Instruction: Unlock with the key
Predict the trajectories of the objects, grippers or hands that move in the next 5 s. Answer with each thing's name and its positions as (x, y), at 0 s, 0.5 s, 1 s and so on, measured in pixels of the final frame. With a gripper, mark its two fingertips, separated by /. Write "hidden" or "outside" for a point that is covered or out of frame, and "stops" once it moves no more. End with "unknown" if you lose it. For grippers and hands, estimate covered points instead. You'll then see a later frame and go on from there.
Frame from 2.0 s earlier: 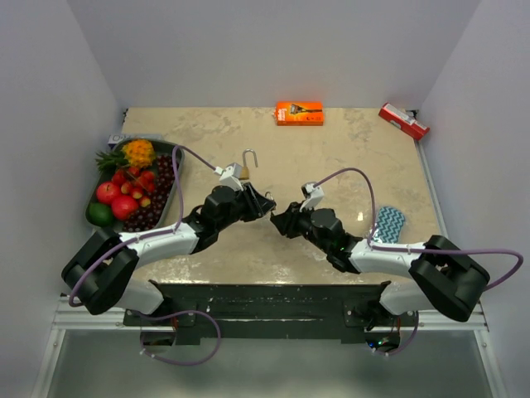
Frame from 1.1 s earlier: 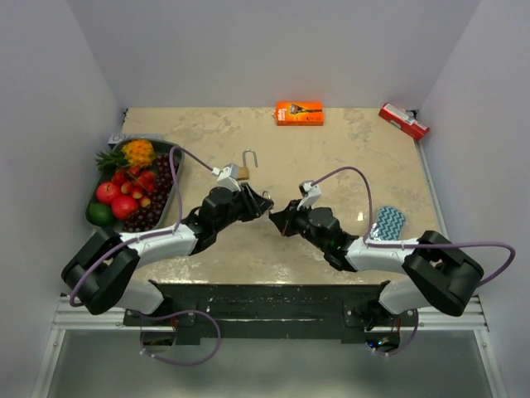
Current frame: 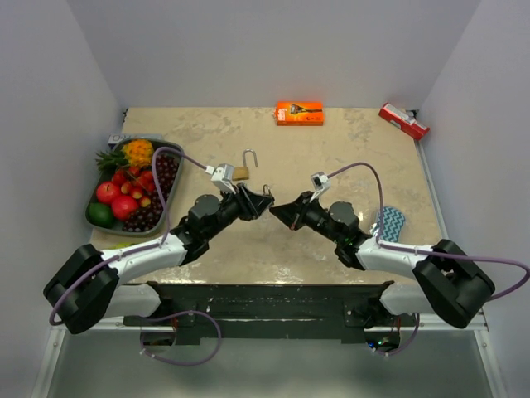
small brass padlock: (267, 197) (268, 194) (269, 193) (271, 194) (265, 194) (262, 227) (261, 231) (259, 233) (260, 228) (257, 221) (256, 220)
robot's left gripper: (266, 198)/(273, 199) (268, 195)/(274, 198) (268, 196)/(274, 201) (271, 196)/(278, 199) (262, 192)/(268, 195) (263, 226)/(262, 232) (263, 229)/(260, 235) (261, 233)/(259, 239) (262, 223)/(262, 229) (252, 216)/(259, 221) (248, 217)/(257, 221)
robot's right gripper: (271, 208)/(271, 208) (270, 206)/(270, 206) (269, 207)/(269, 207) (273, 210)/(276, 208) (283, 214)/(295, 205) (271, 210)/(279, 195) (263, 235)/(264, 218) (260, 231)/(260, 226) (263, 221)/(266, 216) (269, 212)/(269, 212) (266, 211)/(267, 211)

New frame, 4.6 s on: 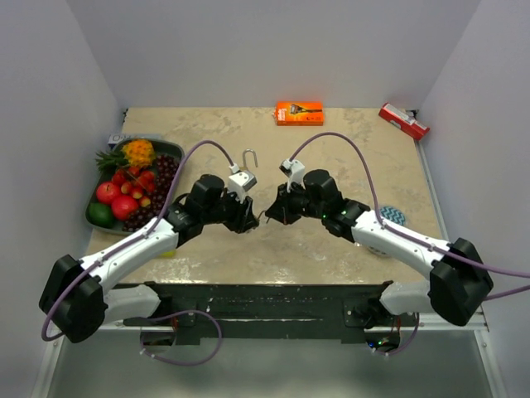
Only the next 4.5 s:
small brass padlock: (257, 220) (256, 220) (238, 215) (218, 198) (217, 174) stops
robot's left gripper: (250, 216)/(257, 222) (249, 217)/(257, 221) (232, 217)/(241, 219) (208, 197)/(217, 196) (210, 175)/(219, 175) (207, 173)/(221, 173) (203, 167)/(228, 166) (199, 141)/(227, 145) (178, 161)/(205, 164) (179, 168)/(206, 173)
robot's right gripper: (267, 212)/(267, 212) (267, 211)/(270, 210) (278, 210)/(297, 208) (286, 207)/(307, 205) (295, 208)/(317, 205) (296, 211)/(318, 208) (297, 208)/(320, 206) (307, 195)/(328, 196) (318, 188)/(340, 188) (321, 188)/(344, 187)

